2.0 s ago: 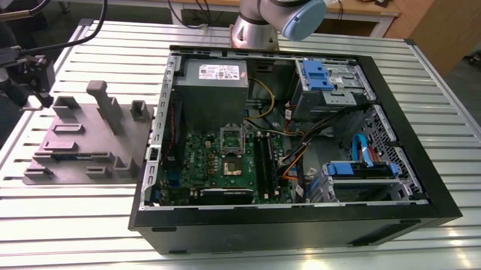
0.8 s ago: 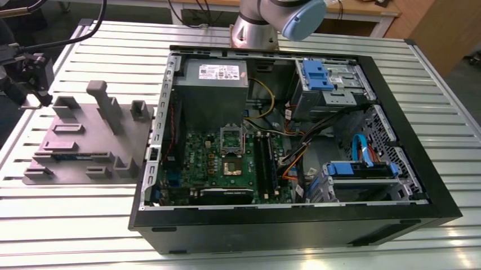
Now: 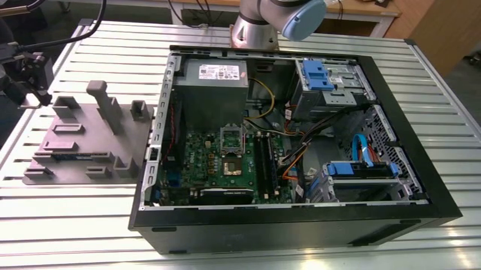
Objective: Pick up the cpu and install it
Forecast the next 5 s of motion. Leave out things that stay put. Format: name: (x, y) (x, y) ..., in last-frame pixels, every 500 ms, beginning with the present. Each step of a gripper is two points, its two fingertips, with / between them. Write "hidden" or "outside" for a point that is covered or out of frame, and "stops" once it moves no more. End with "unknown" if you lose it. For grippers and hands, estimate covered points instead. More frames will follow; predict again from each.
silver square CPU chip: (31, 100) (30, 99) (29, 98) (28, 97) (27, 96) (25, 95) (23, 93) (21, 90) (21, 90) (20, 89) (18, 87)
gripper: (51, 101)/(29, 100) (51, 101)/(29, 100) (50, 100)/(29, 100) (50, 99)/(28, 99) (48, 97)/(26, 97) (46, 94)/(23, 93) (44, 91)/(21, 90) (42, 89)/(20, 89) stops

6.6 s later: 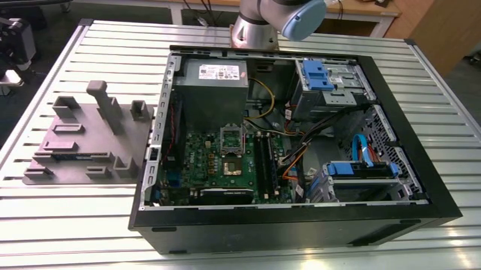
silver square CPU chip: (11, 79) (8, 75) (7, 73) (6, 72) (5, 71) (3, 69) (2, 68) (1, 66) (0, 65) stops
gripper: (34, 78)/(10, 77) (32, 76)/(8, 75) (30, 73)/(5, 72) (29, 73)/(5, 72) (29, 72)/(4, 71) (28, 71)/(3, 70) (26, 69)/(1, 68) (25, 67)/(0, 66) (24, 66)/outside stops

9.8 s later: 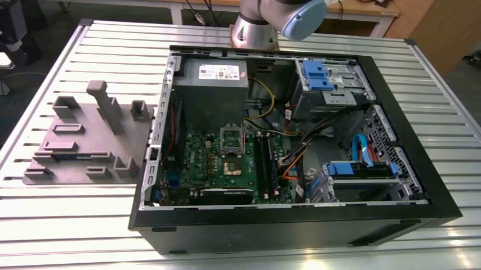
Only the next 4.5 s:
silver square CPU chip: (1, 60) (3, 60) (4, 60) (5, 60) (6, 60) (8, 60) (10, 60) (13, 60) (16, 60) (18, 61)
gripper: (26, 61)/(0, 60) (28, 62)/(2, 61) (28, 62)/(3, 61) (29, 62)/(3, 61) (30, 62)/(5, 61) (32, 62)/(7, 61) (34, 62)/(8, 61) (36, 62)/(11, 61) (40, 62)/(14, 61) (41, 62)/(16, 61)

